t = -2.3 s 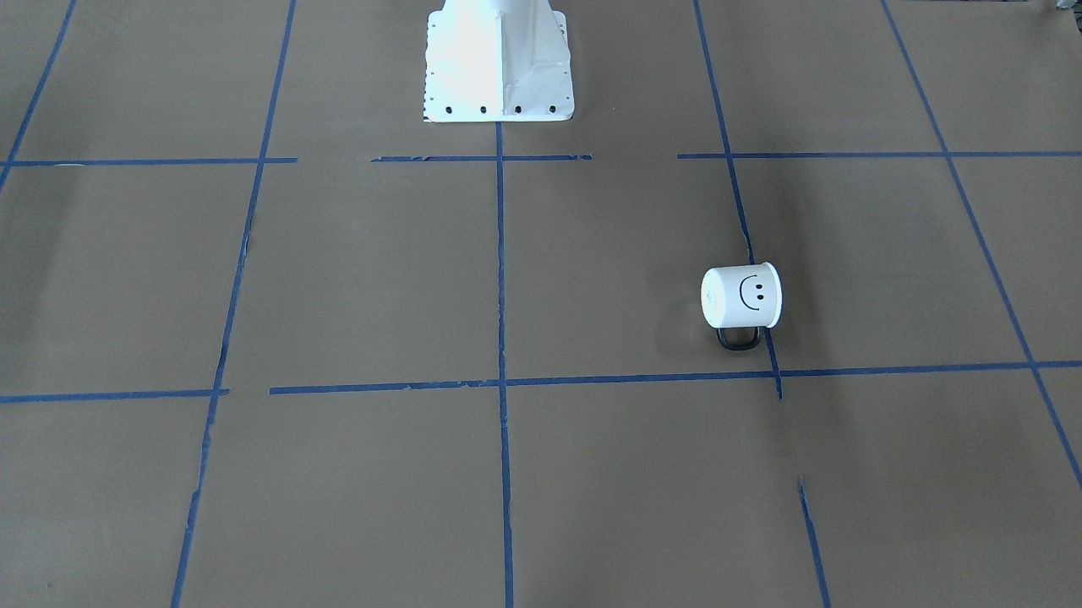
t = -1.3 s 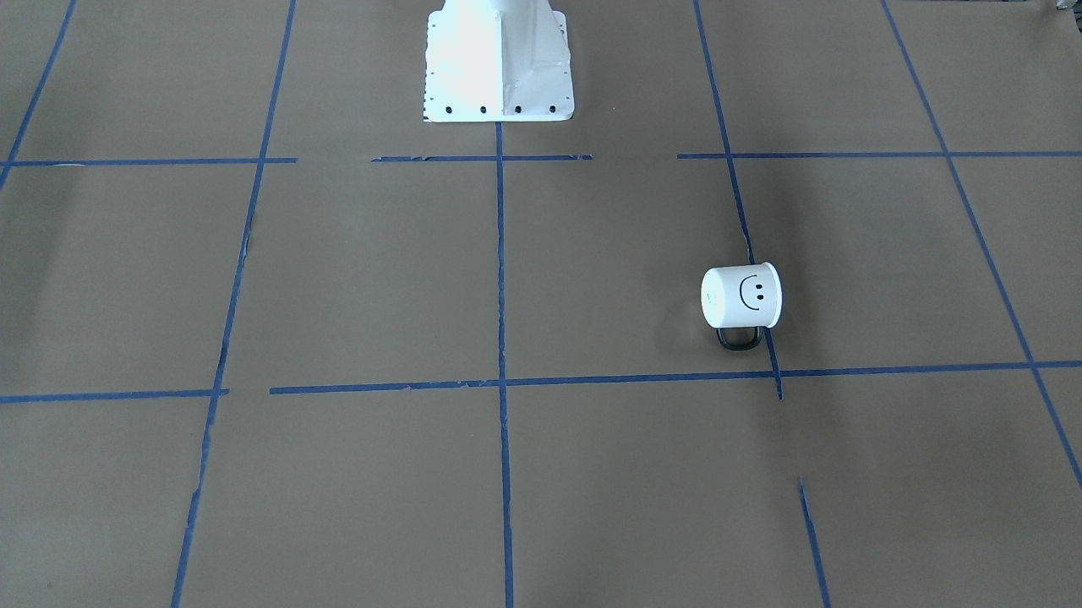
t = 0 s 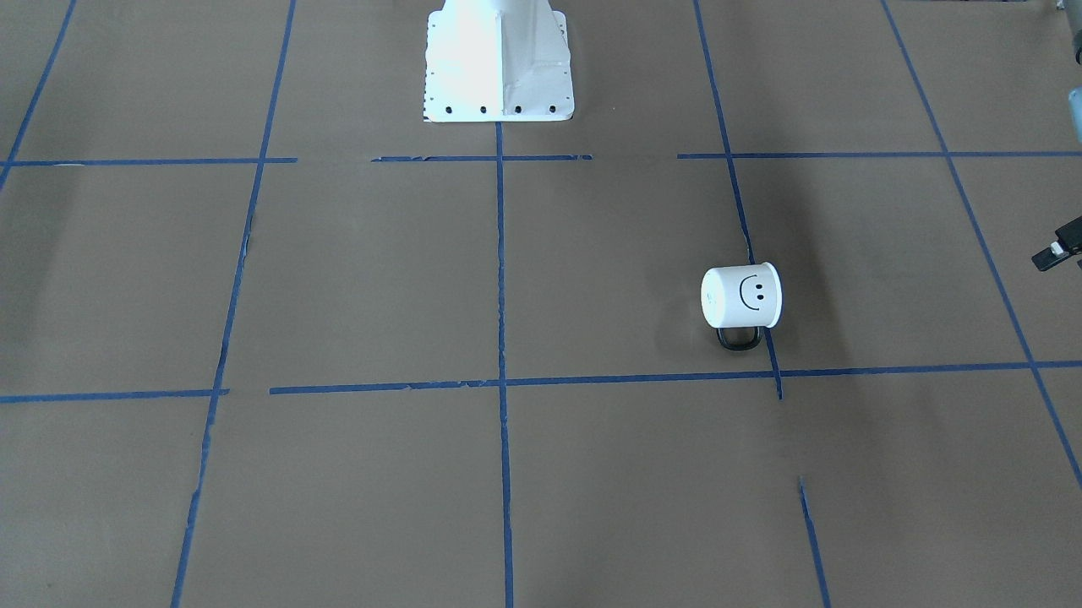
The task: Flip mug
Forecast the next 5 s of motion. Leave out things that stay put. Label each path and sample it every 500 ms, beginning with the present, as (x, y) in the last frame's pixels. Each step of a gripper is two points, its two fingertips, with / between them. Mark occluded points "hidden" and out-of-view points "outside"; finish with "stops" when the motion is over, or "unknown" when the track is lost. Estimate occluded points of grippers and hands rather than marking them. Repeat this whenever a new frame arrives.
white smiley mug with black handle: (741, 299) (741, 299) (741, 299) (741, 299) (741, 299) (741, 299) (738, 300) (730, 303) (722, 306) (672, 324) (590, 349)
robot's left gripper: outside/(1039, 265) (1039, 286)/(1006, 280) (936, 312)/(906, 304) (845, 303)/(832, 294) (805, 298)/(801, 285) (780, 305)/(777, 292) (755, 305)/(749, 295) (740, 305)/(738, 301) (735, 297)/(735, 296) (669, 335)/(667, 335) (562, 352)/(558, 354)

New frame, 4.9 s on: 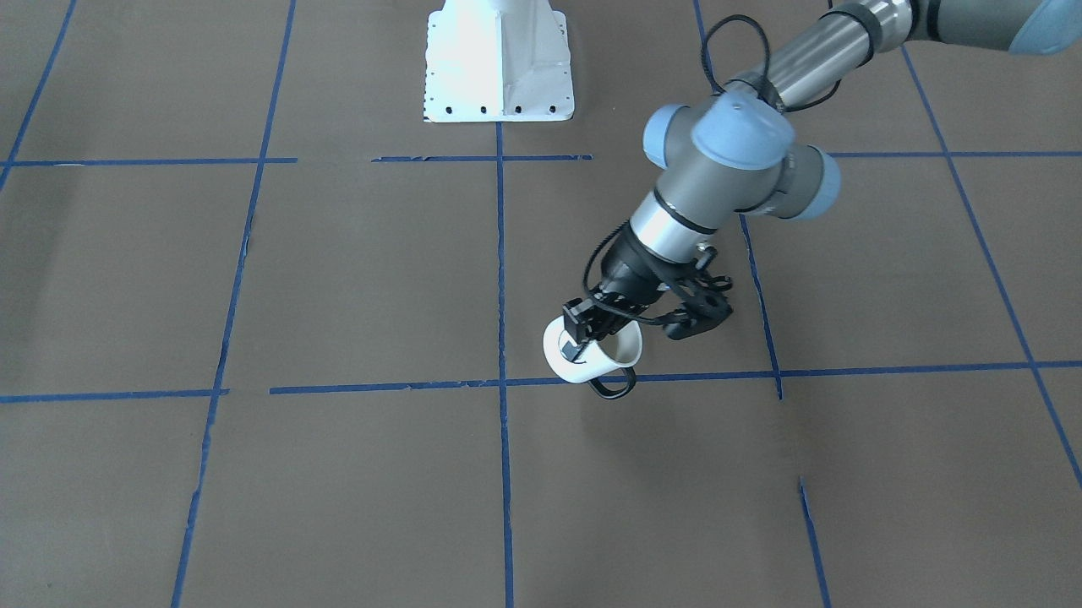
white smiley mug with black handle: (593, 351) (558, 330) (523, 308) (507, 299) (502, 297) stops
robot's left gripper: (574, 355)/(571, 356) (513, 320)/(508, 322) (492, 318)/(487, 320) (481, 314)/(477, 316) (479, 311)/(474, 313) (498, 295)/(456, 306) (571, 260)/(502, 269) (741, 278)/(665, 279) (976, 288)/(898, 278) outside outside

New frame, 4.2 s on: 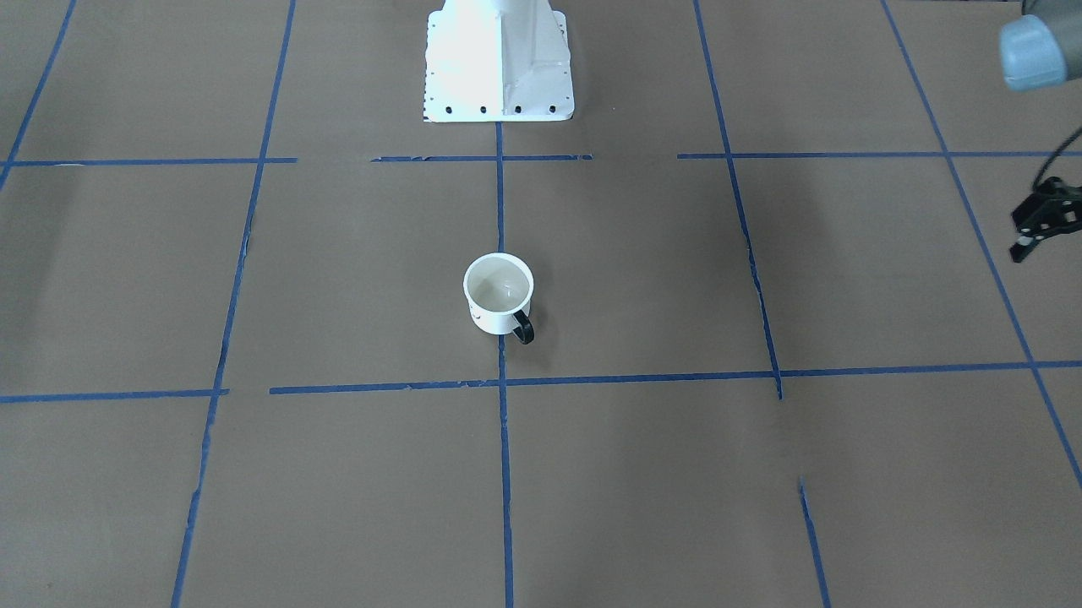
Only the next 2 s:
robot's left gripper: outside/(1017, 259) outside outside stops

